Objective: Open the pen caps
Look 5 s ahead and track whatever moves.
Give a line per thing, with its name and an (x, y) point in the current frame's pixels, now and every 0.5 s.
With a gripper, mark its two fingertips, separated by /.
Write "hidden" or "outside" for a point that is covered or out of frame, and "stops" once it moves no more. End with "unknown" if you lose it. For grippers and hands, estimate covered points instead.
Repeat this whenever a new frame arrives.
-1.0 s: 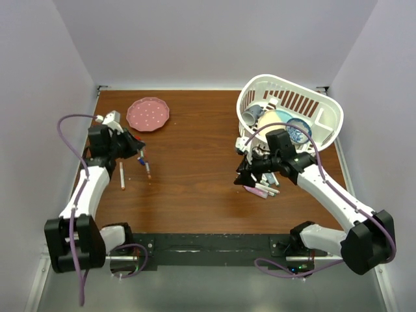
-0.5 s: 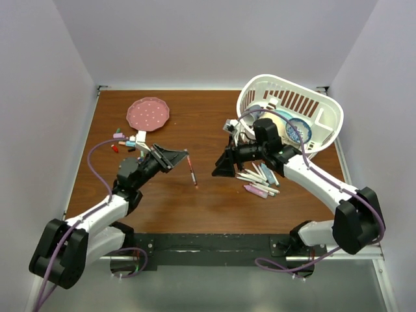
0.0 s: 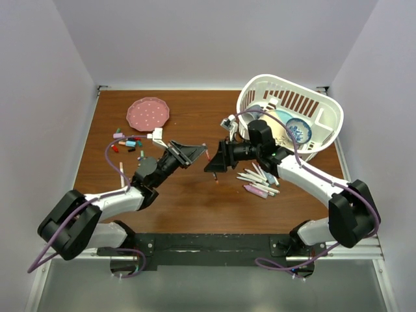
orange pen: (211, 164) (218, 163) (224, 162) (225, 163) (235, 170) (258, 177) (258, 176) (258, 173) stops
translucent pen cap: (205, 148) (212, 147) (218, 147) hidden hidden hidden (134, 159) stops
white marker: (122, 176) (122, 176) (122, 176) (122, 176) (122, 176) (122, 176) (122, 176) (122, 176) (122, 176) (124, 176) (136, 172)
peach marker cap: (121, 165) (121, 165) (121, 165) (121, 165) hidden hidden hidden (121, 165) (121, 165) (121, 165) (131, 161)
robot's left gripper: (205, 147)/(206, 147) (211, 143)/(214, 142) (219, 145)/(223, 144) (212, 134)/(214, 133) (144, 115)/(146, 114) (133, 161)/(134, 160) (131, 159)/(134, 155) (119, 150)/(130, 140) (117, 162)/(124, 157) (115, 165)/(120, 163) (126, 158)/(126, 158)
robot's right gripper: (204, 170)/(209, 166) (212, 169)/(212, 168) (218, 168)/(218, 167) (215, 166)/(216, 165) (228, 171)/(228, 169) (250, 172)/(250, 171) (255, 175)/(257, 173) (254, 175)/(257, 170) (252, 173)/(255, 168) (253, 171)/(257, 165) (250, 173)/(253, 167)

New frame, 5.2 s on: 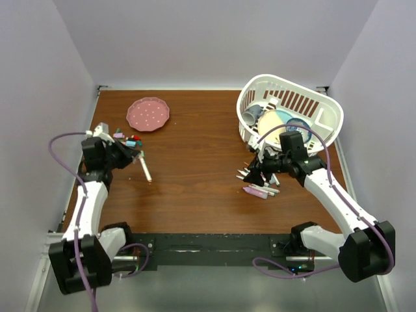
white marker: (146, 168) (189, 167) (211, 164) (213, 162) (217, 170) (229, 174) (246, 174) (253, 176) stops
peach marker cap: (140, 157) (186, 154) (208, 150) (209, 148) hidden hidden (133, 164) (132, 168) (130, 165) (129, 161) (129, 161)
robot's left gripper: (139, 152)/(139, 152) (199, 152)/(199, 152) (207, 144)/(207, 144) (207, 145)/(210, 143) (212, 145)/(212, 145) (141, 91)/(141, 91) (133, 157)/(133, 157) (130, 171)/(130, 171) (120, 163)/(127, 152) (127, 148)/(140, 137) (123, 115)/(142, 117)
robot's right gripper: (243, 180)/(247, 169) (215, 182)/(218, 174) (206, 169)/(209, 166) (207, 168)/(208, 167) (209, 170)/(210, 169) (221, 180)/(222, 179) (257, 179)/(259, 177) (262, 181)/(264, 179) (265, 179)/(268, 174) (260, 172)/(273, 153) (293, 115)/(325, 105)

